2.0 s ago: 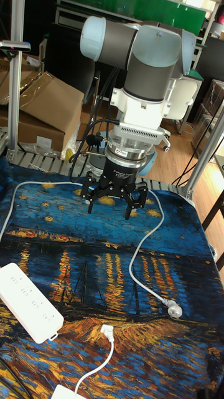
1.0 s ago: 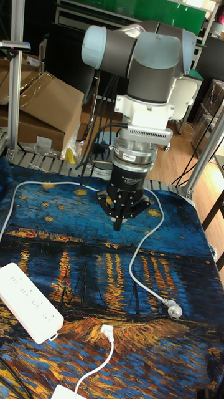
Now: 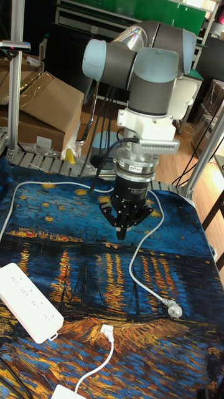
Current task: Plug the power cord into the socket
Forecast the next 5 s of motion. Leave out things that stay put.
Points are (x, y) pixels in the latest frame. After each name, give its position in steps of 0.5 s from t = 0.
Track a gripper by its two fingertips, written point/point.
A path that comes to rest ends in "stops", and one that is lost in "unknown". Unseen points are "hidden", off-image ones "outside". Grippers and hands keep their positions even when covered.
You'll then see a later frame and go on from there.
black two-finger gripper: (119, 239)/(123, 239) (125, 235)/(128, 235) (129, 236)/(132, 236) (122, 235)/(125, 234) (118, 239)/(120, 238) (122, 255)/(124, 254) (120, 263)/(123, 262) (121, 269)/(123, 268) (120, 278)/(123, 276) (119, 295)/(121, 294) (115, 315)/(118, 314)

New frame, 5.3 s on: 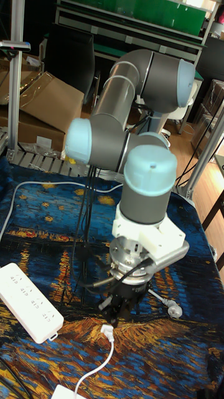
small white power plug: (108, 332) (108, 332) (108, 332) (108, 332) (109, 332) (109, 330) (111, 325) (113, 321) (116, 314) (120, 306) (120, 301)
black two-finger gripper: (113, 327)/(115, 326) (110, 331)/(117, 327) (106, 335)/(118, 329) (106, 337)/(118, 331) (105, 339)/(118, 333) (106, 338)/(118, 332) (108, 332)/(117, 328) (109, 327)/(117, 324) (113, 319)/(121, 317) (116, 311)/(124, 310) (116, 305)/(124, 304)

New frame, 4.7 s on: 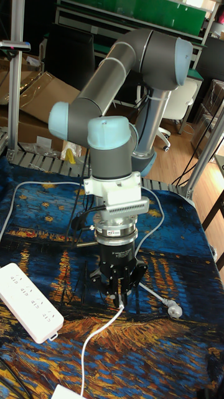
small white power plug: (121, 303) (119, 299) (117, 289) (115, 270) (118, 266) (125, 266) (134, 266) (140, 267) (141, 270) (142, 273) (142, 273)
black two-finger gripper: (117, 308)/(125, 307) (115, 303)/(124, 302) (113, 293)/(122, 292) (111, 274)/(119, 273) (114, 269)/(122, 268) (121, 269)/(129, 267) (130, 269)/(138, 267) (136, 270)/(144, 267) (137, 273)/(145, 270) (138, 276)/(147, 273) (139, 276)/(147, 273)

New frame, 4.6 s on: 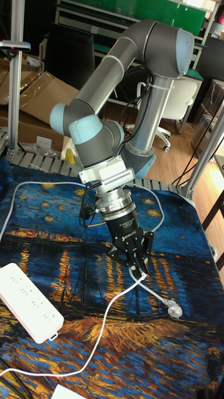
small white power plug: (142, 274) (142, 273) (142, 273) (140, 277) (138, 283) (136, 289) stops
black two-finger gripper: (139, 277)/(147, 273) (139, 276)/(147, 273) (139, 276)/(146, 272) (135, 275)/(143, 271) (129, 273)/(139, 268) (125, 270)/(135, 265) (130, 263)/(134, 261) (132, 260)/(134, 258) (134, 256)/(136, 254) (135, 253)/(137, 250) (141, 256)/(142, 253)

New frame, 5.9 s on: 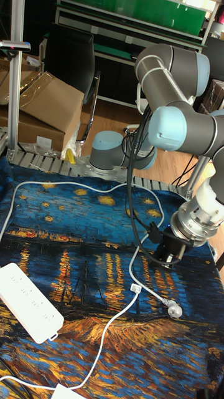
black two-finger gripper: (154, 264)/(154, 261) (156, 273)/(157, 270) (158, 282)/(159, 278) (158, 289)/(159, 285) (156, 292)/(156, 289) (159, 292)/(159, 288) (159, 294)/(160, 291) (155, 301)/(156, 297) (151, 303)/(151, 298) (145, 300)/(146, 294) (139, 298)/(141, 290)

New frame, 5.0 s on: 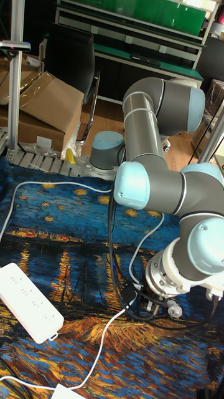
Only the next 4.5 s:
small white power plug: (136, 289) (135, 289) (134, 288) (133, 288) (132, 287) (132, 286) (131, 286) (131, 286) (130, 285) (129, 283)
black two-finger gripper: (139, 298)/(141, 290) (138, 297)/(140, 288) (136, 296)/(139, 286) (135, 296)/(138, 284) (134, 295)/(137, 283) (133, 294)/(136, 282) (133, 293)/(135, 281) (132, 291)/(134, 281) (131, 289)/(133, 281) (130, 287)/(133, 279)

